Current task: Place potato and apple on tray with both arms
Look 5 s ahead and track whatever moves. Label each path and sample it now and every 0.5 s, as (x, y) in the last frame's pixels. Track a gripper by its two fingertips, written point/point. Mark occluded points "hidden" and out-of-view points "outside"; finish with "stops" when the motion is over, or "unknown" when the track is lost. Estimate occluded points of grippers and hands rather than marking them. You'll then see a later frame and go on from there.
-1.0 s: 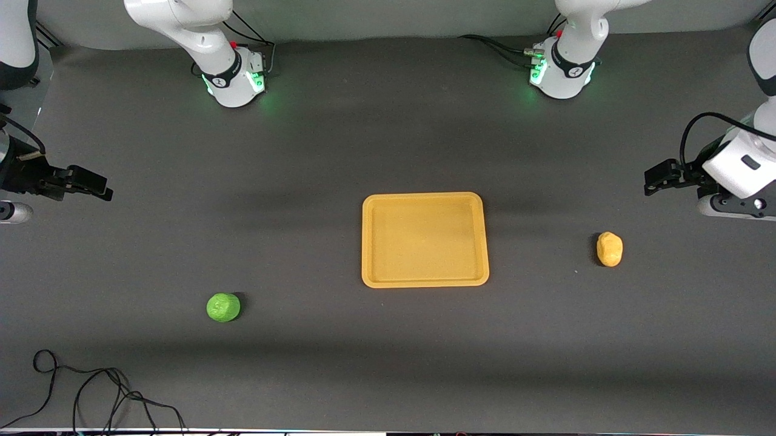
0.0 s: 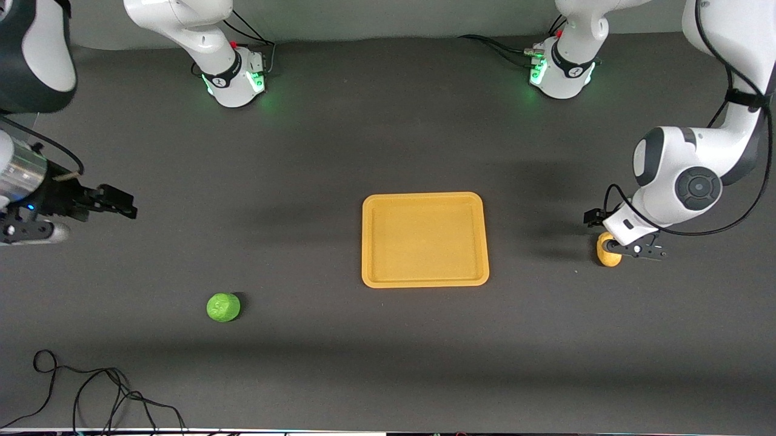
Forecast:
green apple: (223, 308) (223, 308) (223, 308) (223, 308) (223, 308) (223, 308) (207, 299) (224, 273) (287, 239) (352, 210) (407, 217)
yellow potato: (610, 249) (607, 254) (607, 260) (602, 266) (536, 255) (480, 240) (463, 234) stops
robot's left gripper: (591, 224)/(627, 229) (583, 234)/(615, 241) (599, 248)/(631, 256) (595, 263)/(616, 267) (531, 269)/(552, 268) (465, 237)/(485, 236) (453, 233)/(475, 232) (468, 242)/(502, 238) (555, 239)/(597, 239) (641, 196)/(690, 198) (660, 183)/(710, 183)
robot's right gripper: (89, 217)/(134, 214) (112, 262)/(157, 258) (150, 292)/(190, 289) (182, 307)/(217, 305) (205, 310)/(237, 308) (210, 310)/(240, 309) (205, 308)/(229, 307) (168, 271)/(196, 268) (221, 236)/(250, 236) (339, 207)/(368, 211) (392, 221)/(418, 225)

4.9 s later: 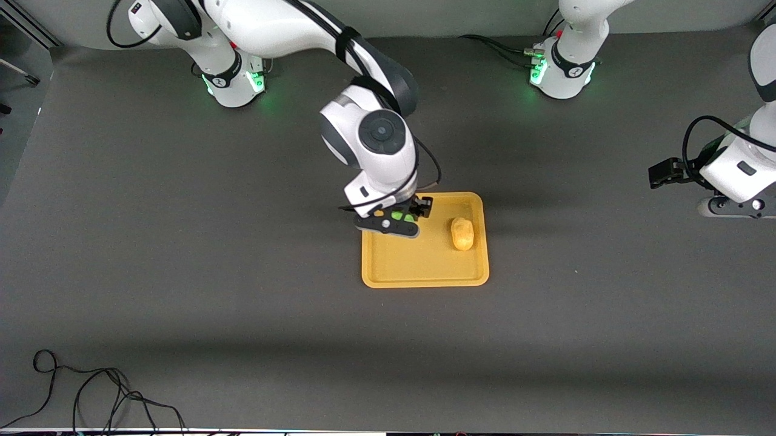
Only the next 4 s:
green apple: (406, 213) (411, 227) (415, 240) stops
robot's left gripper: (655, 184)/(705, 184) (679, 182)/(729, 181) (690, 164)/(741, 163) (700, 156)/(751, 156) (677, 162)/(728, 166) (672, 171)/(723, 178) (674, 170)/(725, 177) (678, 182)/(733, 190) (666, 190)/(718, 198)
robot's right gripper: (386, 212)/(413, 217) (401, 235)/(424, 238) (401, 242)/(426, 245) (397, 236)/(431, 241) (337, 205)/(378, 214) (184, 204)/(228, 209) (84, 203)/(127, 205) (71, 200)/(114, 201) (66, 198)/(110, 199)

